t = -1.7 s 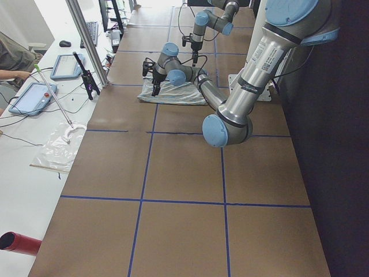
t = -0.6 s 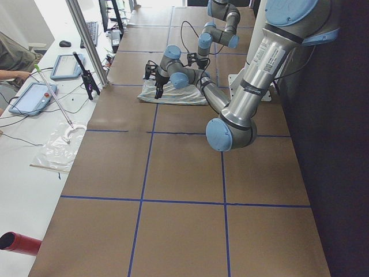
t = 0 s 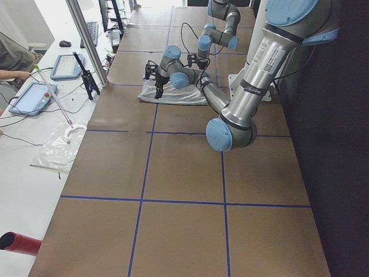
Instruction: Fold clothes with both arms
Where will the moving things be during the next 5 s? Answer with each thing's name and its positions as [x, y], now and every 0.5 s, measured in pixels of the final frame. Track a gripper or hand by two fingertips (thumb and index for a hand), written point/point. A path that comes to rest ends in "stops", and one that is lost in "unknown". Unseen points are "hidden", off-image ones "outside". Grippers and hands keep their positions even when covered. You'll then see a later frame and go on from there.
robot's right gripper: [202, 80]/[201, 70] [202, 78]/[201, 68] [200, 75]/[199, 64] [201, 68]/[200, 57] [197, 70]/[195, 61] [193, 78]/[191, 68] [193, 79]/[191, 70] [193, 79]/[191, 70] [193, 79]/[191, 69] [192, 76]/[190, 66] [192, 68]/[191, 58]

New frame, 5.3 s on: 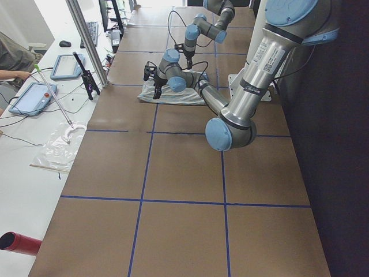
robot's right gripper: [189, 70]/[187, 61] [181, 78]/[179, 68] [180, 78]/[179, 68] [180, 75]/[179, 65] [181, 65]/[179, 55] [170, 66]/[169, 56] [156, 77]/[155, 67] [157, 79]/[155, 69] [158, 79]/[156, 69] [155, 74]/[153, 64] [150, 62]/[148, 53]

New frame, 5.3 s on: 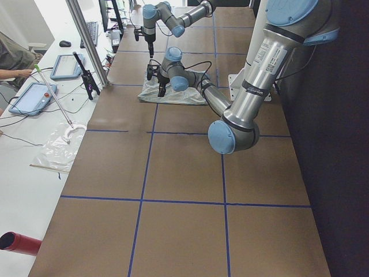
robot's left gripper: [160, 96]/[160, 84] [183, 100]/[178, 87] [207, 102]/[200, 92] [207, 106]/[199, 97] [206, 107]/[199, 98] [205, 106]/[199, 99] [202, 103]/[201, 102] [202, 96]/[202, 96] stops
robot's right gripper: [153, 59]/[151, 51] [171, 55]/[170, 49] [179, 56]/[179, 50] [179, 56]/[179, 51] [179, 56]/[179, 51] [179, 56]/[179, 51] [179, 56]/[179, 51] [180, 57]/[181, 51] [194, 67]/[199, 61] [202, 76]/[210, 71] [201, 78]/[209, 73]

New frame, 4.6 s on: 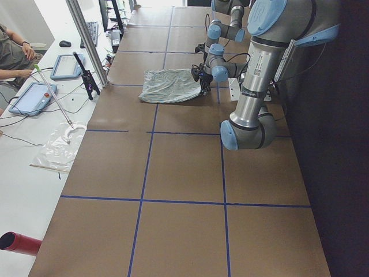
human hand on the right: [27, 55]/[30, 60] [30, 55]/[33, 59] [33, 54]/[36, 58] [34, 55]/[37, 58] [35, 55]/[39, 59] [39, 54]/[44, 55] [40, 55]/[45, 56] stops
robot's left gripper: [201, 94]/[201, 93] [201, 94]/[201, 93] [201, 94]/[201, 93] [201, 94]/[201, 93] [201, 94]/[201, 93] [201, 94]/[201, 94] [201, 94]/[201, 94] [201, 94]/[201, 94] [203, 92]/[202, 92] [215, 88]/[215, 87] [220, 85]/[220, 85]
robot's right gripper: [202, 77]/[210, 72] [200, 78]/[208, 73] [198, 81]/[206, 76] [198, 81]/[206, 76] [199, 79]/[207, 74] [200, 80]/[208, 75] [203, 80]/[206, 77] [204, 79]/[205, 79] [204, 77]/[204, 77] [211, 73]/[212, 72] [212, 72]/[213, 72]

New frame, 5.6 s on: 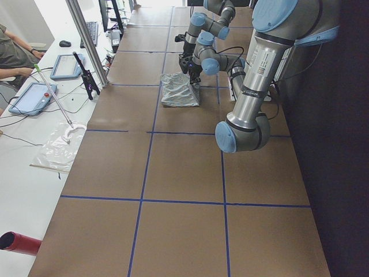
striped shirt: [180, 90] [177, 89] [175, 89] stops
robot's left gripper: [191, 84]/[191, 84] [180, 91]/[179, 91] [167, 97]/[166, 96] [138, 110]/[135, 99] [133, 111]/[132, 98] [127, 116]/[127, 103] [124, 120]/[125, 106] [124, 120]/[125, 106] [122, 120]/[123, 106] [108, 138]/[115, 123] [105, 176]/[121, 162]
robot's right gripper: [183, 70]/[183, 70] [169, 77]/[169, 77] [162, 78]/[162, 77] [142, 72]/[149, 69] [140, 66]/[147, 61] [155, 75]/[158, 67] [162, 81]/[162, 72] [156, 77]/[156, 67] [143, 61]/[143, 52] [147, 28]/[147, 22] [172, 8]/[170, 4]

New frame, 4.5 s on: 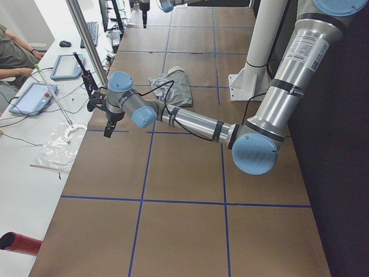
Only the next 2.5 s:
robot's left gripper: [108, 136]/[115, 121] [104, 174]/[120, 159] [126, 199]/[142, 183] [139, 202]/[148, 182] [151, 191]/[158, 172] [159, 198]/[166, 178]
robot's right gripper: [146, 30]/[146, 24] [170, 9]/[169, 4] [184, 6]/[183, 2] [188, 7]/[187, 3] [188, 7]/[187, 3] [184, 5]/[184, 2]

